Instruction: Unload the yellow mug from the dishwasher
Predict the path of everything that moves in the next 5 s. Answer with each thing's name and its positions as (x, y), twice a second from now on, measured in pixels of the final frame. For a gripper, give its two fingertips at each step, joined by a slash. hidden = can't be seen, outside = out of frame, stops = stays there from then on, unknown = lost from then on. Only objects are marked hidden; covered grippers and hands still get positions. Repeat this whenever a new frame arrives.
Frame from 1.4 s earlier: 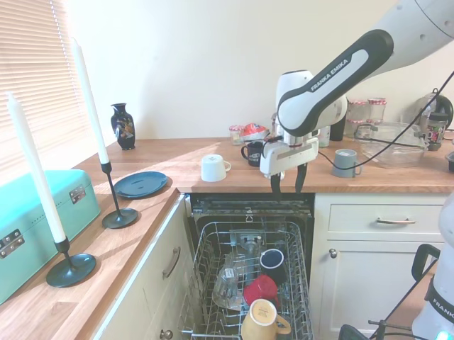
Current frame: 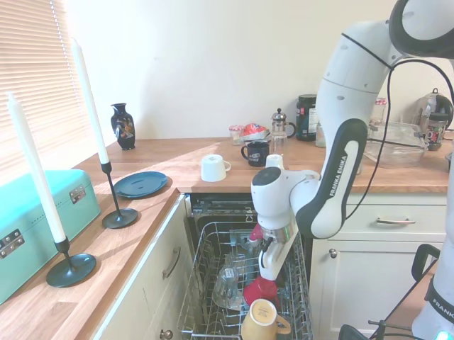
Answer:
yellow mug: (263, 323) (263, 323) (258, 323) (256, 322) (253, 319) (253, 312) (252, 310) (250, 308) (248, 297) (237, 263) (226, 210)
wire dishwasher rack: (248, 288) (248, 288) (248, 288) (248, 288) (246, 284) (248, 280) stops
robot gripper: (273, 292)/(284, 273) (273, 310)/(281, 289) (268, 325)/(275, 305) (264, 338)/(270, 317) (258, 339)/(263, 324) (262, 328)/(264, 322) (263, 324)/(265, 318) (262, 322)/(264, 316) (261, 310)/(263, 305) (250, 276)/(254, 271) (239, 225)/(243, 220)

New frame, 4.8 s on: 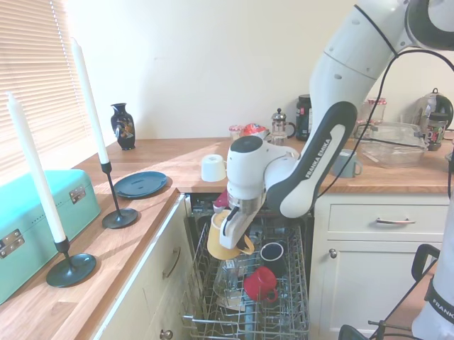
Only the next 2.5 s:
yellow mug: (227, 235) (233, 191) (249, 171) (254, 166) (251, 166) (249, 166)
robot gripper: (240, 249)/(244, 244) (246, 204)/(251, 200) (260, 183)/(265, 179) (265, 177)/(269, 173) (261, 177)/(266, 173) (258, 176)/(263, 172)

